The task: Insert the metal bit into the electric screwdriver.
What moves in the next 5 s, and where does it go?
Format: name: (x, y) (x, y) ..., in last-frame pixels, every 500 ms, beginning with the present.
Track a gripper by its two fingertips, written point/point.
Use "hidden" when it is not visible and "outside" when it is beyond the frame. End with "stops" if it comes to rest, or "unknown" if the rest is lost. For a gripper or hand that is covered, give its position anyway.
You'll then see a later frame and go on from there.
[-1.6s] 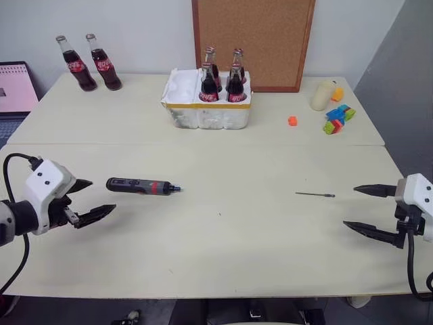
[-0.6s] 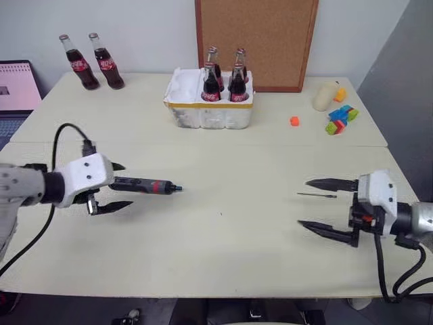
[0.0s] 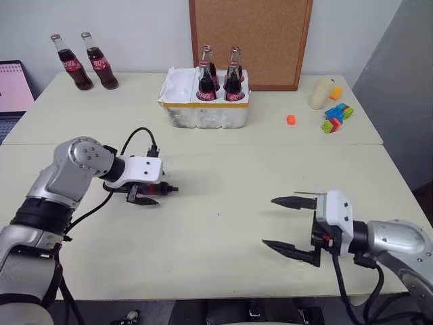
dark gray electric screwdriver: (141, 187) (142, 187) (143, 186) (158, 181) (210, 159) (224, 156) (224, 157) (230, 152) (235, 147) (242, 159) (243, 161)
left gripper: (164, 174)/(159, 203) (164, 178)/(161, 201) (164, 183)/(163, 198) (178, 176)/(179, 187) (223, 140)/(230, 151) (232, 134)/(241, 144) (230, 135)/(240, 144) (233, 130)/(245, 139) (237, 126)/(249, 134) (245, 139)/(257, 149) (246, 140)/(258, 150)
right gripper: (271, 200)/(262, 240) (270, 204)/(261, 243) (269, 207)/(260, 246) (278, 206)/(268, 245) (299, 174)/(285, 212) (293, 160)/(280, 200) (294, 164)/(284, 202) (305, 167)/(298, 202) (315, 170)/(311, 202) (319, 181)/(319, 206) (315, 192)/(316, 203)

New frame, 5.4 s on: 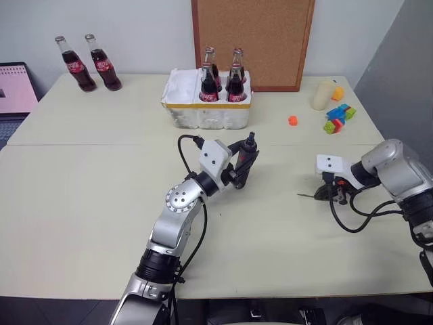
dark gray electric screwdriver: (245, 162) (243, 170) (241, 175) (239, 175) (237, 175) stops
long metal bit: (317, 197) (295, 171) (276, 146) (268, 132) (261, 118) (249, 117) (239, 118) (237, 124) (241, 126) (244, 127) (246, 129)
left gripper: (247, 141)/(260, 151) (245, 148)/(258, 159) (242, 153)/(255, 165) (240, 154)/(253, 166) (237, 155)/(251, 166) (235, 157)/(248, 169) stops
right gripper: (315, 195)/(314, 198) (294, 169)/(293, 173) (275, 146)/(274, 149) (267, 132)/(266, 135) (259, 118)/(257, 121) (248, 117)/(245, 121) (238, 118)/(236, 122) (236, 124)/(235, 127) (239, 127)/(237, 130) (242, 127)/(240, 130) (245, 129)/(243, 132)

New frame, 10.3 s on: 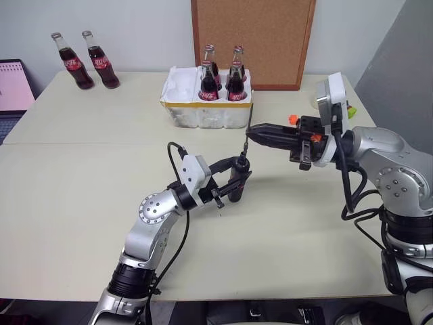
dark gray electric screwdriver: (239, 178) (239, 178) (239, 178) (239, 179) (239, 179) (239, 178) (239, 178) (239, 175) (221, 166) (212, 166) (213, 168)
long metal bit: (248, 129) (246, 131) (246, 133) (248, 135) (248, 135) (247, 134) (247, 133) (250, 130) (256, 142) (260, 168) (260, 177)
left gripper: (239, 158)/(252, 172) (239, 159)/(252, 172) (239, 159)/(252, 172) (239, 160)/(252, 173) (239, 160)/(252, 172) (239, 159)/(252, 172) (239, 159)/(252, 172) (240, 156)/(252, 169) (234, 152)/(239, 164) (228, 161)/(227, 172) (221, 156)/(219, 174)
right gripper: (248, 128)/(246, 132) (245, 131)/(243, 135) (245, 133)/(243, 137) (246, 135)/(244, 139) (248, 132)/(244, 142) (251, 123)/(241, 147) (250, 118)/(239, 144) (262, 123)/(251, 147) (283, 147)/(273, 176) (293, 169)/(283, 201) (295, 175)/(286, 206)

